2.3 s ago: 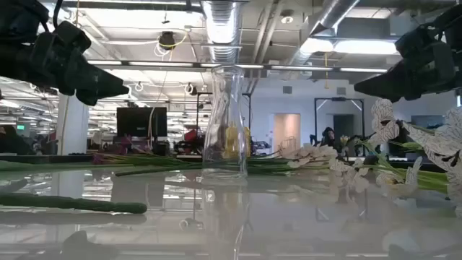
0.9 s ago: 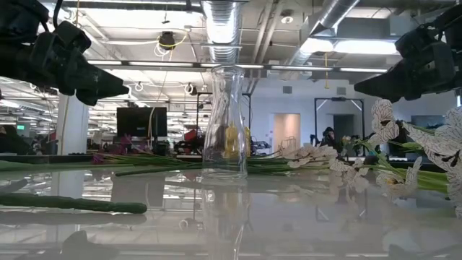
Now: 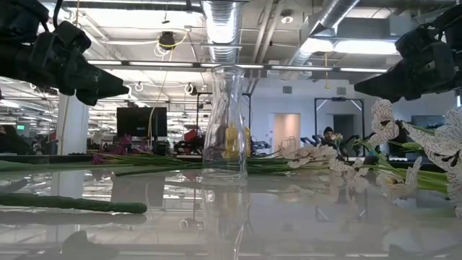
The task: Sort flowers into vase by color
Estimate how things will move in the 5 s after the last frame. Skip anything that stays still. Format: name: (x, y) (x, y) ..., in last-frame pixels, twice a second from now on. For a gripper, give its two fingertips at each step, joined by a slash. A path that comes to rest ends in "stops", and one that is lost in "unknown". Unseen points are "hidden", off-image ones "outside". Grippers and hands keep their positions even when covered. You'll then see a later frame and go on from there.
small purple flower sprig: (144, 157) (144, 157) (144, 157) (144, 157) (144, 157) (144, 157) (144, 157) (144, 157) (143, 150) (147, 89) (177, 57)
robot's left gripper: (126, 91)/(121, 85) (126, 91)/(124, 78) (128, 90)/(129, 77) (127, 87)/(121, 75) (125, 112)/(121, 104) (123, 116)/(118, 109) (122, 120)/(116, 114) (121, 120)/(116, 115) (121, 121)/(116, 115) (118, 123)/(113, 116) (112, 124)/(103, 115)
robot's right gripper: (357, 90)/(356, 90) (357, 89)/(356, 90) (352, 70)/(352, 72) (333, 74)/(332, 76) (263, 67)/(263, 68) (188, 99)/(193, 102) (174, 149)/(183, 149) (178, 166)/(186, 165) (183, 160)/(184, 160) (171, 90)/(172, 90) (167, 67)/(167, 67)

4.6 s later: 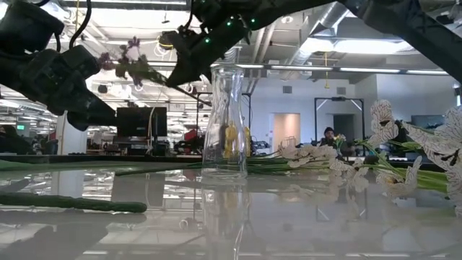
small purple flower sprig: (148, 74) (184, 52) (220, 30) (227, 34) (227, 45) (227, 58) (226, 74) (225, 90) stops
robot's left gripper: (117, 124)/(111, 116) (111, 123)/(102, 115) (112, 121)/(101, 115) (116, 120)/(107, 115) (117, 119)/(109, 115) (117, 119)/(109, 115) (118, 119)/(109, 114) (118, 119)/(109, 114) (119, 118)/(113, 114) (116, 116)/(106, 109) (116, 117)/(106, 111)
robot's right gripper: (169, 81)/(169, 82) (170, 64)/(170, 64) (221, 45)/(221, 46) (233, 63)/(234, 63) (231, 70)/(231, 70) (230, 77)/(231, 77) (224, 90)/(227, 92) (241, 86)/(249, 90) (242, 54)/(247, 61) outside outside

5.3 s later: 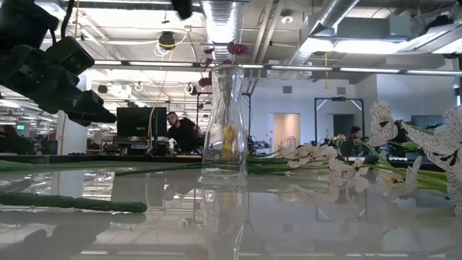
purple flower bunch with thick stem: (61, 202) (61, 202) (63, 202) (69, 194) (68, 94) (134, 106) (180, 157) (180, 157) (180, 157) (179, 157) (164, 155)
robot's left gripper: (113, 120)/(101, 113) (112, 122)/(100, 116) (112, 122)/(100, 116) (113, 122)/(102, 116) (115, 118)/(104, 112) (122, 101)/(111, 92) (122, 101)/(111, 93) (119, 104)/(108, 96) (119, 104)/(108, 96) (119, 105)/(107, 98) (118, 107)/(106, 100)
robot's right gripper: outside outside outside (16, 213)/(24, 212) (155, 33)/(156, 33) outside outside (183, 90)/(196, 95) (166, 132)/(206, 142) (155, 165)/(197, 171) (180, 189)/(195, 190)

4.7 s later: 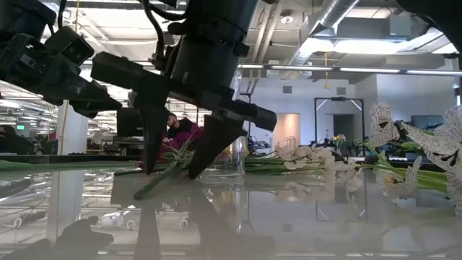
purple flower bunch with thick stem: (178, 157) (155, 155) hidden hidden (320, 25) (290, 46) (261, 67) (254, 69) (251, 69) (248, 71) (249, 77)
robot's left gripper: (118, 107)/(106, 100) (118, 107)/(106, 100) (118, 107)/(106, 100) (119, 104)/(107, 96) (123, 99)/(113, 92) (128, 102)/(122, 97) (134, 86)/(132, 83) stops
robot's right gripper: (157, 175)/(197, 180) (185, 177)/(188, 177) outside outside (317, 47)/(319, 48) (286, 58)/(287, 59) (247, 78)/(247, 79) (245, 80)/(245, 81) (242, 82)/(243, 83) (241, 86)/(241, 87) (237, 85)/(243, 92)

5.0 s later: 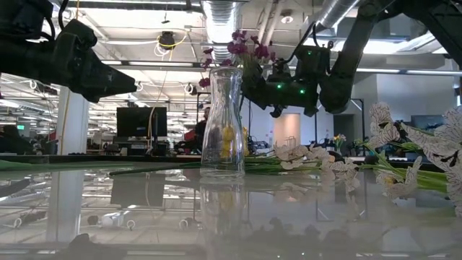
purple flower bunch with thick stem: (249, 77) (248, 84) stops
robot's left gripper: (135, 89)/(133, 83) (134, 92)/(131, 87) (133, 96)/(130, 92) (133, 96)/(130, 92) (129, 100)/(123, 93) (134, 84)/(126, 73) (154, 81)/(144, 75) (170, 90)/(160, 86) (176, 88)/(168, 84) (176, 90)/(168, 85) (170, 103)/(162, 100)
robot's right gripper: (237, 85)/(243, 92) (229, 83)/(237, 88) (235, 89)/(242, 92) (269, 90)/(275, 92) (289, 75)/(290, 84) (328, 35)/(317, 53) (406, 46)/(379, 68) outside outside (423, 130)/(428, 133) (400, 160)/(414, 155)

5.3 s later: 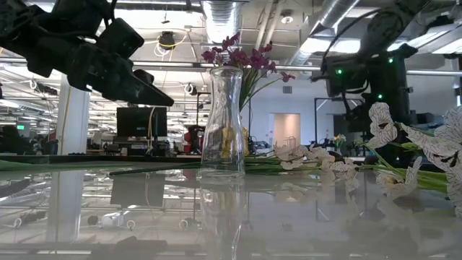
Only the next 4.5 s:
dark flower sprig with thin stem: (370, 162) (373, 161) (354, 92) (308, 65) (262, 38) (224, 17) (219, 22) (218, 24) (217, 25) (214, 29)
robot's left gripper: (171, 102)/(164, 101) (172, 106)/(165, 104) (174, 100)/(167, 96) (175, 30)/(160, 19) (187, 24)/(177, 14) (219, 17)/(214, 11) (217, 8)/(214, 1) (225, 5)/(224, 1) (225, 3)/(225, 3) (218, 13)/(218, 13)
robot's right gripper: (391, 170)/(406, 166) (396, 170)/(396, 170) (358, 103)/(358, 103) (311, 18)/(311, 18) outside outside outside outside outside (236, 16)/(241, 27)

